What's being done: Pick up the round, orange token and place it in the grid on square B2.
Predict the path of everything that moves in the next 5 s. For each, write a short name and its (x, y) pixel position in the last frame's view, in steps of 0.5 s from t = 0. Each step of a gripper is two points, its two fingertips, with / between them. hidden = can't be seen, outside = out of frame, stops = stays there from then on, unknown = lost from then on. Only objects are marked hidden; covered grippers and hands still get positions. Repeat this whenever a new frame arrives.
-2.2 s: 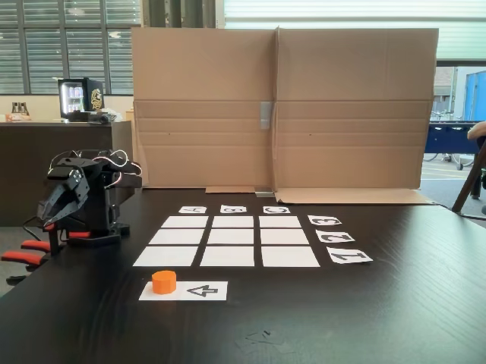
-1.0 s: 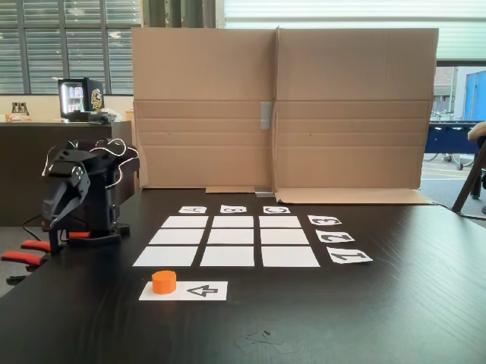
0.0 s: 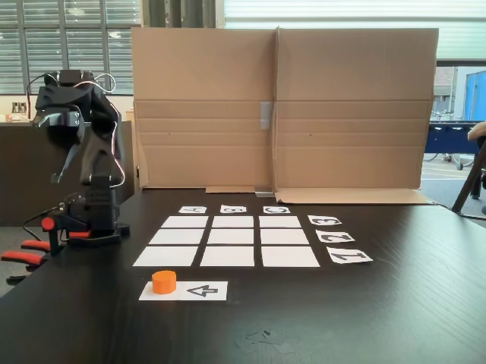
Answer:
round orange token: (164, 282) (164, 282) (164, 282) (164, 282) (164, 282) (164, 282) (164, 282) (164, 282) (164, 281) (170, 216) (206, 158)
black robot gripper: (56, 182)/(36, 125) (63, 198)/(71, 141) (84, 220)/(112, 174) (108, 242)/(156, 210) (128, 256)/(185, 233) (145, 265)/(204, 246) (148, 274)/(208, 258) (151, 281)/(207, 270) (152, 280)/(181, 281) (159, 220)/(182, 214) (196, 165)/(216, 152)

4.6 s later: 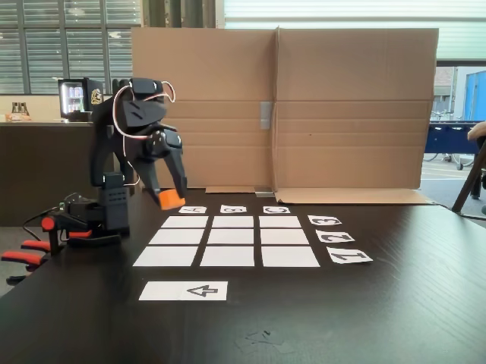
round orange token: (172, 199) (214, 147) (227, 161) (227, 188) (227, 211) (229, 225) (229, 230) stops
black robot gripper: (160, 206)/(183, 197) (205, 155)/(225, 141) (219, 167)/(237, 157) (218, 191)/(237, 185) (218, 212)/(238, 209) (220, 227)/(239, 225) (219, 231)/(238, 230) (216, 234)/(265, 216) (179, 201)/(205, 152) (125, 178)/(131, 116) (32, 195)/(28, 185)

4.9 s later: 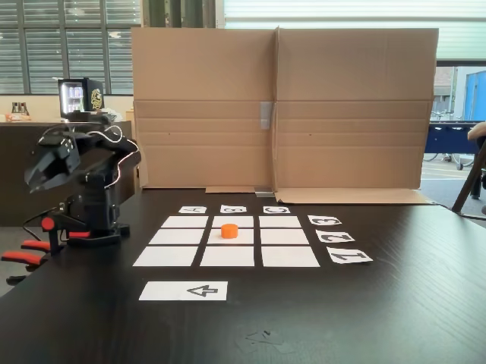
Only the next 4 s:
black robot gripper: (32, 191)/(27, 182) (34, 208)/(30, 199) (36, 225)/(32, 217) stops

